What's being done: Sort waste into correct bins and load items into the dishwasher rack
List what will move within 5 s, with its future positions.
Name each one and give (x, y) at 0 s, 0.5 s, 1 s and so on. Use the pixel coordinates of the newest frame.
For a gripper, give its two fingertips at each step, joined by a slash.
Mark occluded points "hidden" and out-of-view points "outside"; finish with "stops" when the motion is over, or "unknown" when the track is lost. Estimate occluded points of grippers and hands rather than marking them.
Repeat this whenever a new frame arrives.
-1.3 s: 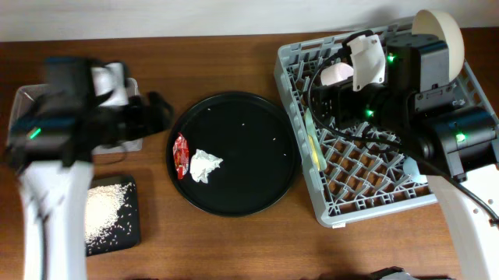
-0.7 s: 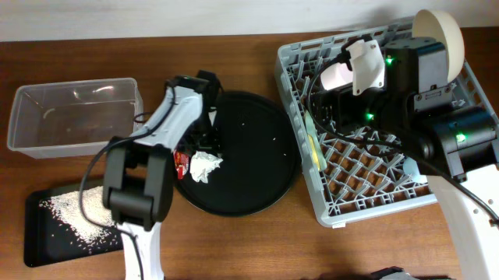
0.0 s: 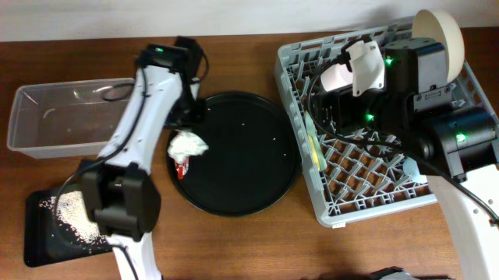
crumpled white napkin: (187, 145) (111, 120) (113, 130) stops
red wrapper: (181, 156) (181, 156) (181, 156) (181, 156) hidden hidden (81, 131) (80, 130) (78, 130) stops
robot's left gripper: (182, 128)/(182, 128) (65, 106)/(97, 91) (130, 128)/(162, 120) (168, 169)/(194, 166) (188, 167)/(189, 167) (143, 114)/(143, 114) (77, 135)/(108, 120) (62, 110)/(94, 95) (46, 131)/(98, 104) stops
robot's right gripper: (306, 103)/(347, 90) (307, 107)/(348, 94) (307, 111)/(348, 98) (308, 112)/(349, 99) (308, 116)/(349, 103) (308, 116)/(349, 104) (308, 116)/(349, 104) (318, 102)/(363, 85) (316, 99)/(361, 81) (361, 134)/(418, 106) (319, 166)/(359, 146)

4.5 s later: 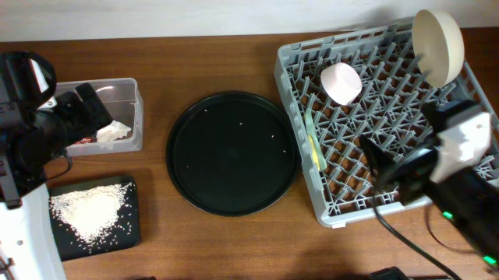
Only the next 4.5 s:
robot's left gripper: (47, 131)/(98, 105) (48, 131)/(99, 104) (48, 131)/(99, 104) (48, 131)/(99, 104) (45, 101)/(97, 76) (88, 128)/(139, 121) (113, 173)/(158, 169) (125, 178)/(167, 176) stops
robot's right gripper: (361, 134)/(418, 105) (319, 170)/(358, 150) (322, 184)/(360, 166) stops

